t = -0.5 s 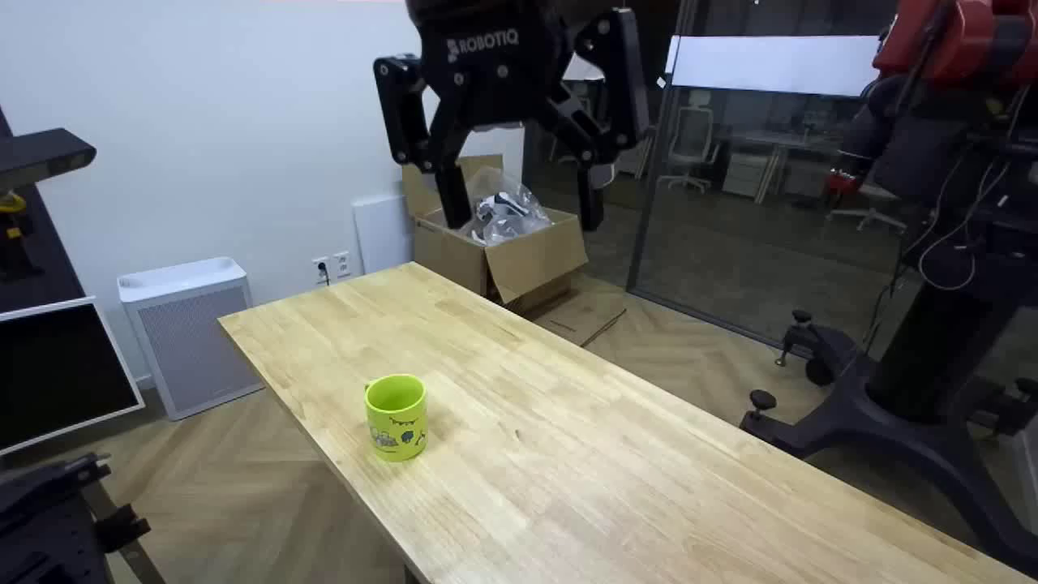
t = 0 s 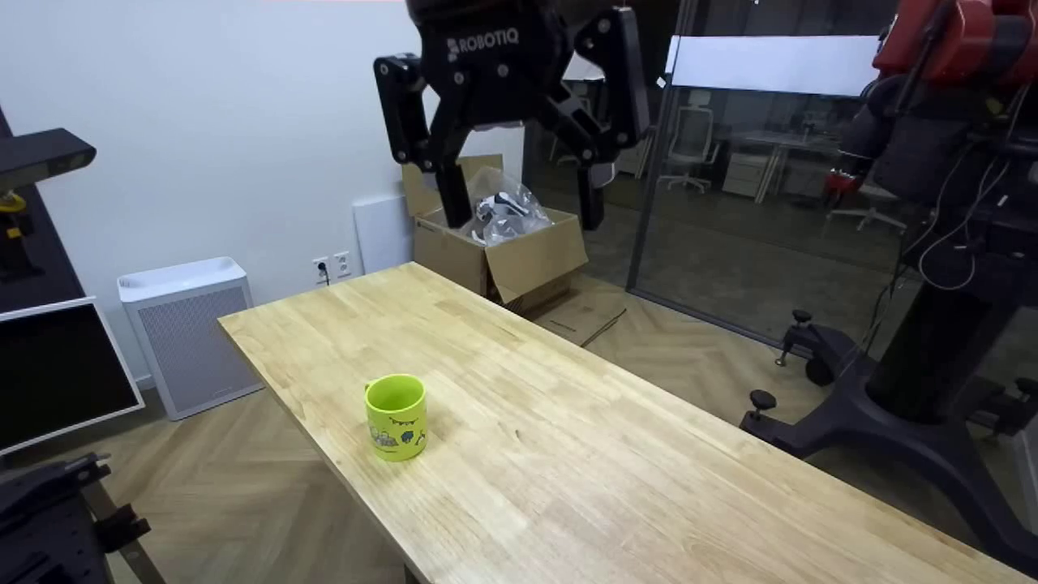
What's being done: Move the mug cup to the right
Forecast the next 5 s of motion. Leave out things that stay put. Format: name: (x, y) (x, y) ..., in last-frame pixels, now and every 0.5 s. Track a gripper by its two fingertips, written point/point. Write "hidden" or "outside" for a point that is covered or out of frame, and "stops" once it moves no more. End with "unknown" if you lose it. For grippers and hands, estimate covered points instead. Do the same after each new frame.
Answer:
gripper: (593, 222)/(470, 221) (598, 218)/(475, 219) (627, 271)/(526, 253) (577, 355)/(495, 328) (581, 357)/(498, 339) (539, 350)/(470, 348) (523, 352)/(457, 350) (473, 350)/(412, 347) (458, 357)/(398, 355) (454, 382)/(395, 378) (455, 404)/(397, 399)

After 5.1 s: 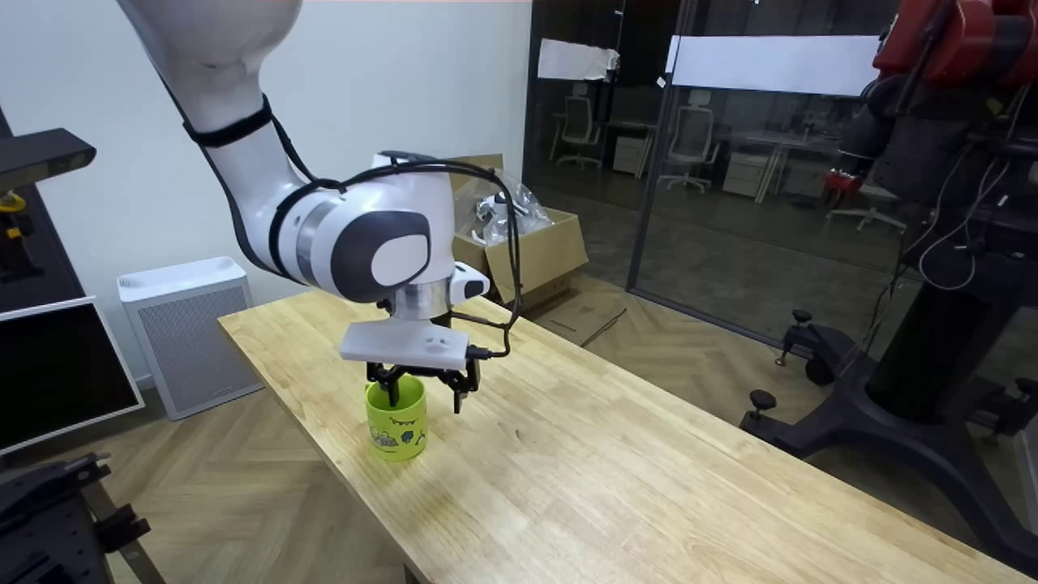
lime green mug: (396, 417) (396, 418) (396, 419) (397, 420) (444, 438) (486, 453) (504, 454) stops
gripper: (456, 406)/(398, 400) (446, 411)/(418, 410) (429, 405)/(423, 406) (430, 406)/(424, 407) (474, 433)/(468, 432) (523, 463)/(517, 460) (528, 467)/(524, 463) (526, 463)/(522, 458) (524, 460)/(521, 455) (524, 461)/(515, 446) (532, 455)/(507, 420)

